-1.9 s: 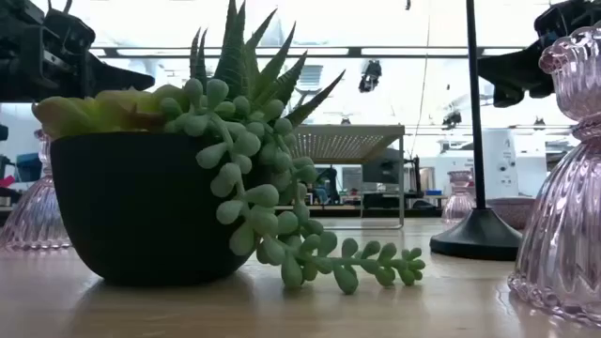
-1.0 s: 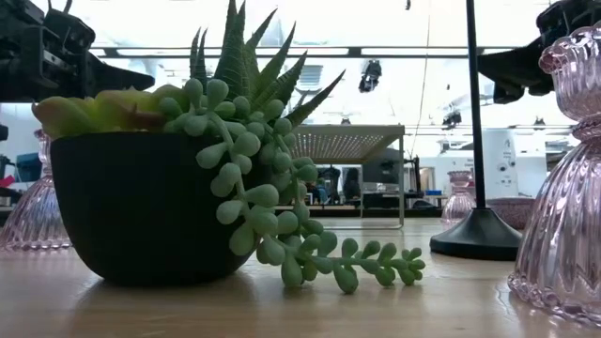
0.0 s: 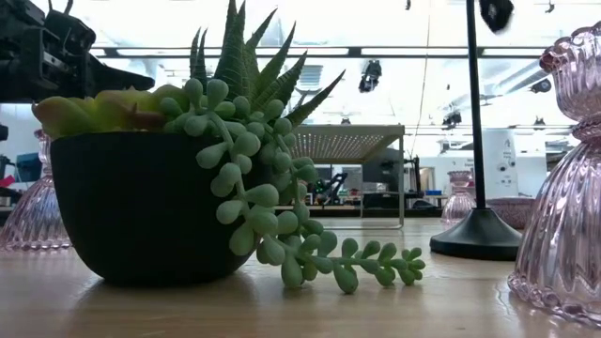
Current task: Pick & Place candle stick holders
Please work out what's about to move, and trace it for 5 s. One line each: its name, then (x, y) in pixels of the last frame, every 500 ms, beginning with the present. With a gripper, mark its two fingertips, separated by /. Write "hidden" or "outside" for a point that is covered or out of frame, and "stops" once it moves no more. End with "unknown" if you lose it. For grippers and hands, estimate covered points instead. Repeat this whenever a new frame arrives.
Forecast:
pink textured bowl: (514, 213) (514, 213) (514, 213) (514, 213) (514, 213) (514, 213) (514, 213) (514, 212) (508, 155) (458, 136) (397, 129)
robot's right gripper: (448, 10)/(448, 10) (481, 67)/(481, 67) (507, 100)/(509, 103) (500, 144)/(521, 146) (493, 182)/(524, 183) (493, 219)/(520, 213) (499, 232)/(525, 224) (502, 231)/(520, 225) (497, 174)/(518, 174) (427, 93)/(444, 101) (349, 108)/(361, 114)

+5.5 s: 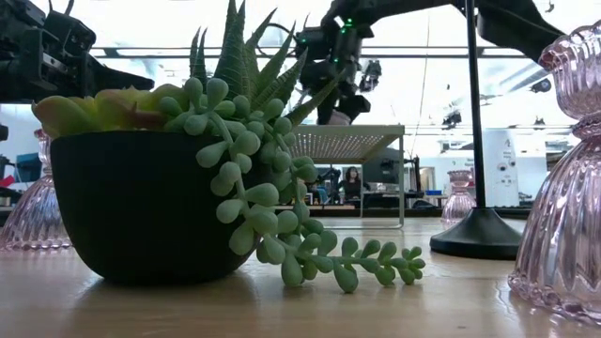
robot's right gripper: (321, 129)/(336, 137) (303, 136)/(324, 145) (307, 122)/(327, 129) (283, 87)/(304, 102) (292, 104)/(302, 110) (300, 125)/(300, 125) (307, 132)/(307, 132) (312, 134)/(312, 134) (309, 126)/(309, 126) (331, 129)/(331, 129) (327, 131)/(327, 131)

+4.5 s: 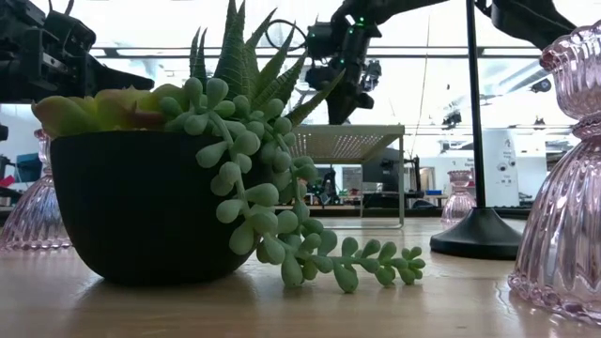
robot's right gripper: (331, 129)/(331, 129) (327, 131)/(327, 131) (331, 137)/(331, 137) (338, 117)/(338, 117) (328, 32)/(328, 32) outside outside outside outside outside outside

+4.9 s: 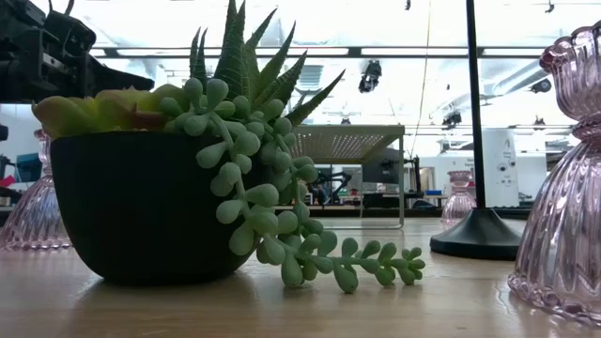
pale gray bowl: hidden hidden hidden hidden (539, 11) (458, 25) (369, 66) (322, 112) (316, 123) hidden hidden
robot's right gripper: outside outside outside outside outside/(581, 51) (443, 25)/(445, 52) (323, 74)/(344, 90) (308, 122)/(332, 130) (303, 130)/(326, 137) (305, 143)/(329, 148) (300, 141)/(328, 148)

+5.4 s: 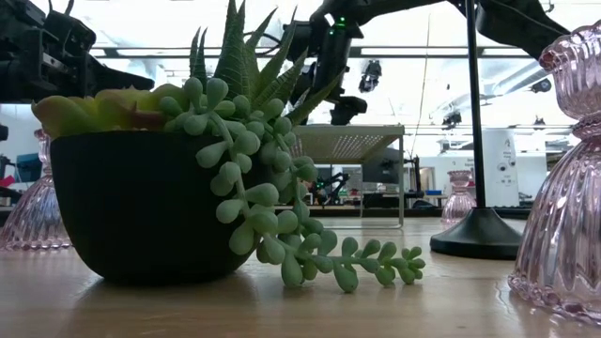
robot's left gripper: (153, 84)/(152, 83) (153, 84)/(152, 83) (153, 84)/(152, 83) (153, 85)/(152, 85) (153, 86)/(152, 85) (153, 86)/(152, 85) (153, 86)/(152, 85) (153, 86)/(152, 85) (153, 86)/(152, 85) (153, 81)/(153, 81) outside
robot's right gripper: (301, 134)/(329, 141) (302, 120)/(330, 127) (329, 33)/(345, 50) outside/(377, 3) outside (444, 31)/(444, 31) (456, 68)/(456, 68) (468, 82)/(468, 82) (470, 122)/(470, 122) (472, 133)/(472, 133) (472, 133)/(472, 133)

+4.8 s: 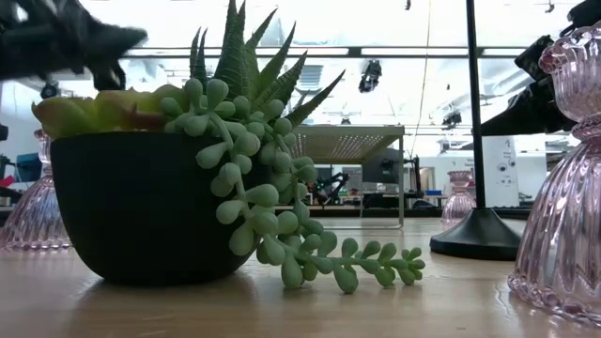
robot's left gripper: (148, 28)/(147, 27) outside (164, 41)/(164, 41) (148, 107)/(148, 107) (143, 151)/(144, 153) (139, 176)/(145, 178) (145, 200)/(146, 207) (143, 211)/(143, 220) (143, 209)/(142, 219) (144, 207)/(147, 215) (149, 152)/(156, 147)

